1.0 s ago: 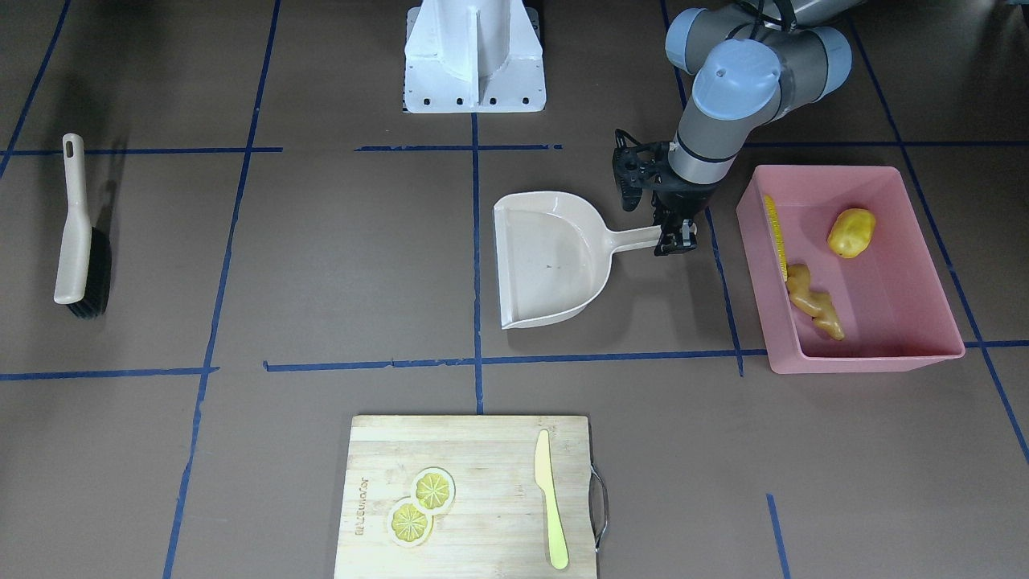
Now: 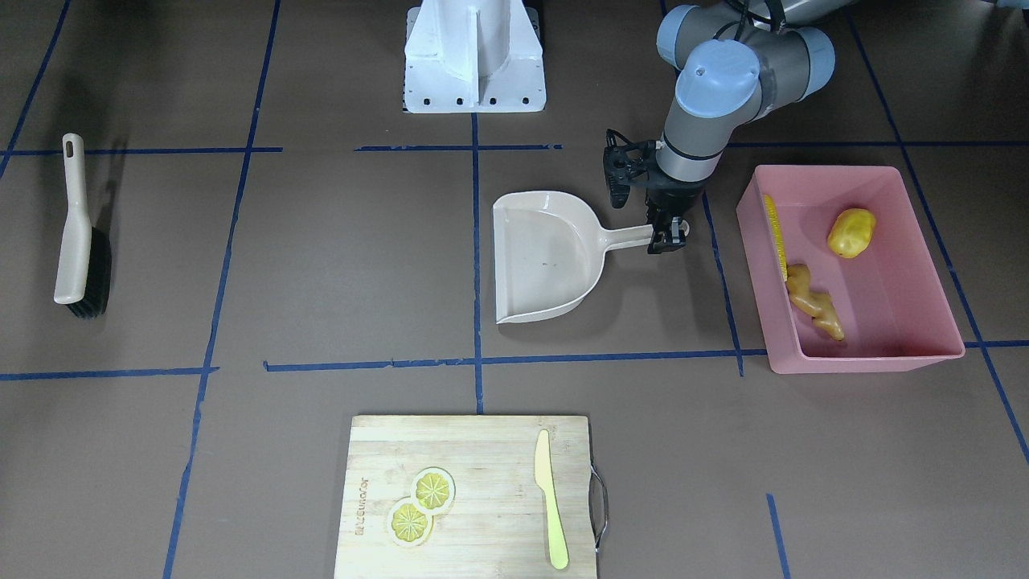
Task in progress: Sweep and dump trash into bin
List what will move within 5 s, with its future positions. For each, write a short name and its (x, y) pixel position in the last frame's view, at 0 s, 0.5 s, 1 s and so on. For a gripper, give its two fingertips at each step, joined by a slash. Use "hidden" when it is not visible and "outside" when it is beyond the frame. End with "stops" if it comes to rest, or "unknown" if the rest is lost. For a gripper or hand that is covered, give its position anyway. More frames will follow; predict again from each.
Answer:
robot's left gripper: (651, 251)/(648, 235) (651, 255)/(645, 223) (692, 249)/(677, 201) (716, 233)/(691, 186) (793, 251)/(739, 214) (992, 241)/(913, 221) outside/(1000, 203) outside outside outside outside

